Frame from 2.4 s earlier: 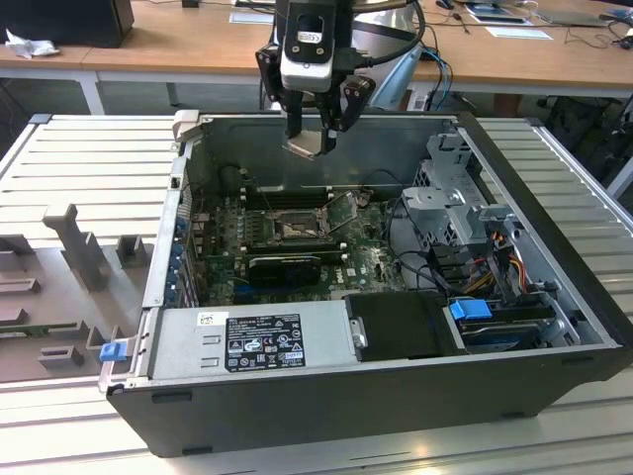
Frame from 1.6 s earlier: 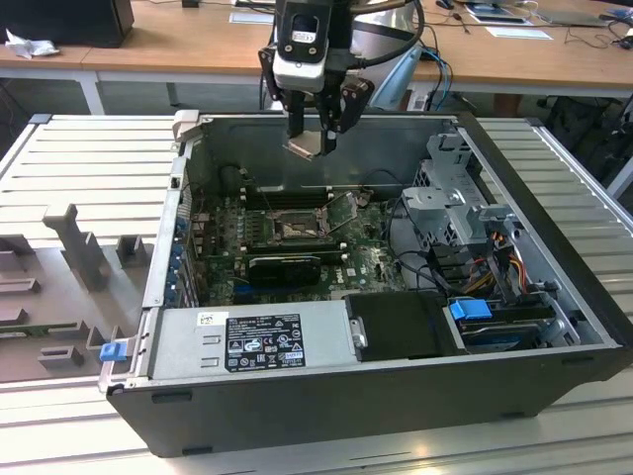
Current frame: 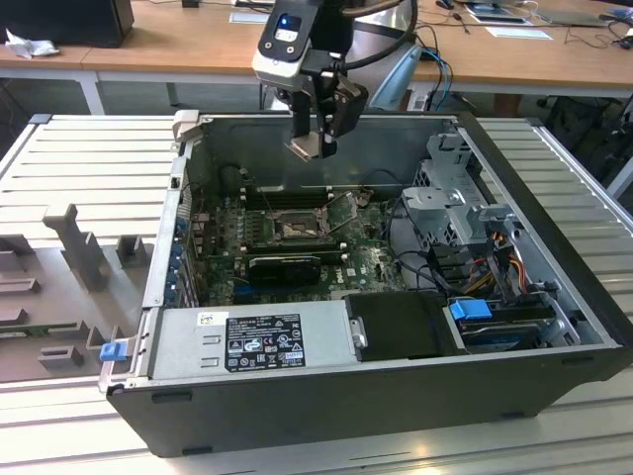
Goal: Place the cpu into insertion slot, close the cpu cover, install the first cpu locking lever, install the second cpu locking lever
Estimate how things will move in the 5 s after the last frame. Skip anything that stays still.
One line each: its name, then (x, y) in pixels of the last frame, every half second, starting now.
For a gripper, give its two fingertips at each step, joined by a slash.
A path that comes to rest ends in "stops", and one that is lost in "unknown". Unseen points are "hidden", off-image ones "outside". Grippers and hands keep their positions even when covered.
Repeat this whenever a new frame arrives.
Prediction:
gripper: (325, 156)/(303, 138) (324, 157)/(305, 138) (324, 158)/(306, 139) (324, 158)/(308, 139) (323, 159)/(309, 139) (323, 160)/(311, 140) (322, 161)/(312, 141) (321, 163)/(314, 142) (320, 164)/(315, 143) stops

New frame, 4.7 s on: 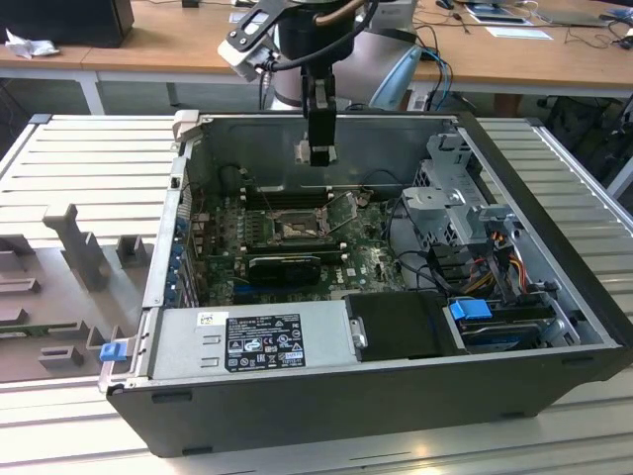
square silver CPU: (315, 153) (315, 159) (315, 164) (313, 169) (313, 171) (313, 174) (313, 176) (313, 178) (313, 180) stops
gripper: (319, 165)/(317, 144) (318, 169)/(317, 148) (317, 176)/(317, 155) (317, 181)/(315, 159) (317, 183)/(314, 162) (317, 186)/(314, 165) (316, 189)/(313, 168) (316, 191)/(313, 169) (316, 192)/(313, 171) stops

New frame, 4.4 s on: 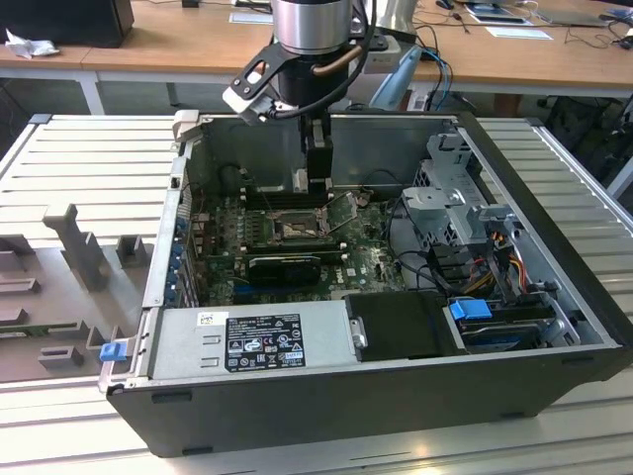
square silver CPU: (313, 181) (312, 184) (311, 186) (310, 190) (310, 195) (309, 201) (308, 207) (308, 211) (307, 212) (305, 215) (302, 219)
gripper: (316, 194)/(313, 173) (316, 197)/(313, 175) (315, 199)/(312, 178) (314, 202)/(312, 181) (313, 208)/(311, 187) (312, 214)/(310, 194) (311, 220)/(308, 200) (311, 223)/(308, 203) (311, 225)/(308, 204) (309, 226)/(306, 205) (303, 230)/(300, 210)

